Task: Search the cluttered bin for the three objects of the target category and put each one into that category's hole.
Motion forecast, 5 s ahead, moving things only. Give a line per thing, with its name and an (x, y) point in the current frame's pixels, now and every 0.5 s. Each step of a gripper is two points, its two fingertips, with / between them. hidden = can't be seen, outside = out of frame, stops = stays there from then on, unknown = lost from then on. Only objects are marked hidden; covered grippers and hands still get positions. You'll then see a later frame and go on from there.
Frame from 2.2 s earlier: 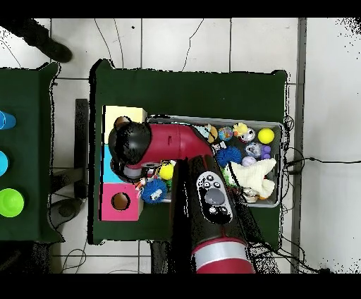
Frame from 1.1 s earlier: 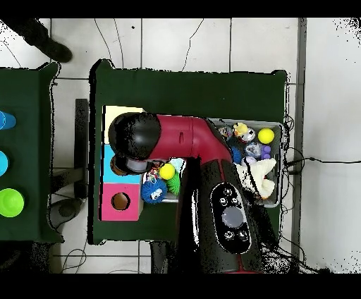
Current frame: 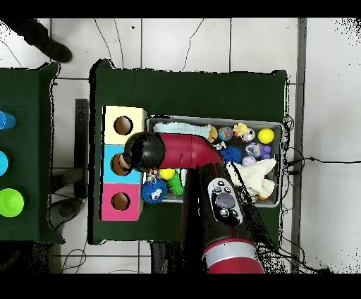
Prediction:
gripper: (145, 144)/(157, 146) (146, 142)/(158, 145) (147, 142)/(158, 144) (147, 141)/(158, 144) (150, 135)/(161, 138) (156, 148)/(166, 151) (158, 153)/(167, 156) (158, 153)/(167, 155) (158, 153)/(167, 156) (155, 153)/(165, 155) (150, 154)/(161, 156)

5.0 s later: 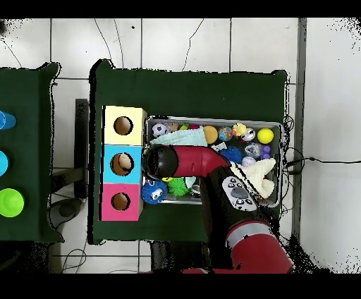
gripper: (150, 154)/(161, 156) (148, 153)/(159, 155) (148, 154)/(159, 156) (149, 155)/(159, 157) (148, 154)/(157, 156) (149, 154)/(149, 154) (149, 154)/(149, 154) (149, 155)/(149, 155) (150, 156)/(150, 156) (151, 156)/(161, 158) (151, 156)/(161, 158)

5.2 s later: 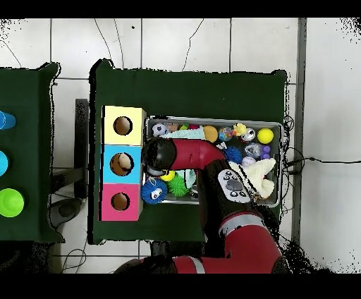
gripper: (151, 156)/(161, 158) (151, 158)/(161, 160) (151, 158)/(162, 160) (151, 153)/(162, 153) (155, 141)/(166, 140) (160, 148)/(169, 147) (159, 148)/(169, 147) (157, 154)/(167, 153) (157, 164)/(168, 164) (157, 167)/(167, 167) (159, 167)/(169, 167)

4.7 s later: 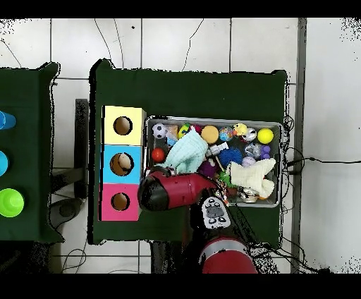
colourful polka-dot cloth: hidden hidden (155, 179) (157, 173) (159, 171) (159, 172) (158, 172) (155, 175) (155, 175) (156, 174) (157, 173)
gripper: (157, 167)/(168, 167) (161, 167)/(171, 167) (164, 176)/(175, 177) (176, 178)/(187, 180) (175, 177)/(186, 179) (170, 180)/(181, 182) (161, 187)/(172, 188) (149, 190)/(160, 190) (148, 190)/(159, 190) (149, 189)/(159, 189) (155, 187)/(155, 187)

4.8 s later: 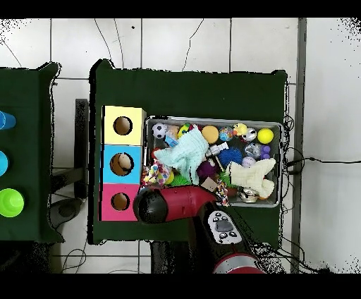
blue spiky ball with eyes: hidden hidden hidden hidden hidden hidden (154, 187) (154, 182) (151, 173) (138, 162) (114, 165)
gripper: (151, 188)/(158, 188) (155, 186)/(155, 186) (155, 186)/(155, 186) (154, 187)/(154, 187) (152, 190)/(152, 190) (152, 184)/(152, 184) (152, 178)/(152, 178) (153, 176)/(153, 176) (153, 164)/(153, 164) (136, 155)/(136, 155) (109, 159)/(109, 159)

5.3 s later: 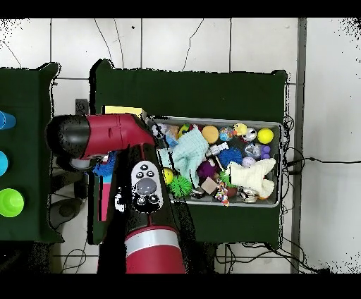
blue spiky ball with eyes: (105, 165) (107, 164) (113, 162) (133, 161) (171, 156) (200, 159) (199, 159) (196, 159) hidden hidden hidden
colourful polka-dot cloth: hidden hidden hidden hidden (200, 136) (218, 140) (212, 141) (203, 140) (197, 139) (195, 139) (194, 138)
gripper: (100, 156)/(100, 156) (103, 153)/(103, 153) (110, 152)/(110, 152) (130, 152)/(130, 152) (173, 150)/(173, 150) (210, 156)/(210, 156) (203, 153)/(213, 155) (193, 153)/(201, 153) (190, 152)/(190, 152) (189, 153)/(190, 153) (184, 153)/(195, 153)

